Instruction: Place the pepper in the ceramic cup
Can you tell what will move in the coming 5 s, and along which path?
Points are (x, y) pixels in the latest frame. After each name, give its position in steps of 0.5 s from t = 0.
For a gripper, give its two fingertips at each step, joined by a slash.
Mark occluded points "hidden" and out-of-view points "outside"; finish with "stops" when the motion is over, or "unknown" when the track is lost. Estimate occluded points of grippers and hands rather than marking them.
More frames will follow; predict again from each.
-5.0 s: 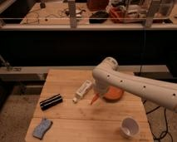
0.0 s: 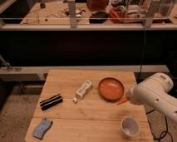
orange pepper: (124, 101) (124, 102) (124, 103) (124, 104) (124, 106) (124, 107) (124, 108) (124, 110) stops
robot's right gripper: (128, 96)/(128, 95) (130, 98)/(129, 97) (132, 101)/(131, 100) (131, 103)/(130, 101) (130, 104)/(130, 103) (129, 105)/(129, 104) (128, 106)/(127, 104) (127, 107)/(126, 105) (128, 106)/(127, 105) (129, 107)/(128, 105) (129, 105)/(128, 104)

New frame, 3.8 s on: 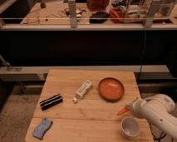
orange pepper: (124, 111) (125, 111) (125, 110) (126, 108) (130, 112) (133, 117) (134, 120) (134, 122) stops
robot's right gripper: (128, 106)/(127, 105) (129, 106)/(128, 105) (129, 106)/(128, 105) (130, 103)/(129, 102) (133, 107)/(132, 106) (138, 110)/(137, 109) (139, 114)/(137, 113) stops

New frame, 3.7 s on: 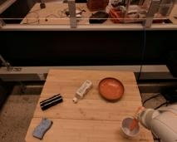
orange pepper: (134, 123) (134, 123) (134, 122) (134, 122) (133, 122) (131, 122) (128, 119) (127, 117) (126, 115) stops
robot's right gripper: (139, 116)/(137, 115) (139, 115)/(138, 114) (139, 115)/(138, 114) (140, 115)/(138, 114) (140, 116)/(138, 115) (138, 116)/(137, 115) (135, 115)/(134, 113) (131, 111)/(130, 109) stops

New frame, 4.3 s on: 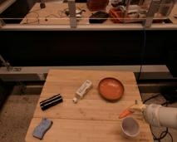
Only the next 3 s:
robot's right gripper: (131, 110)/(131, 108) (131, 110)/(131, 108) (131, 111)/(130, 110) (131, 113)/(130, 112) (130, 113)/(129, 112) stops

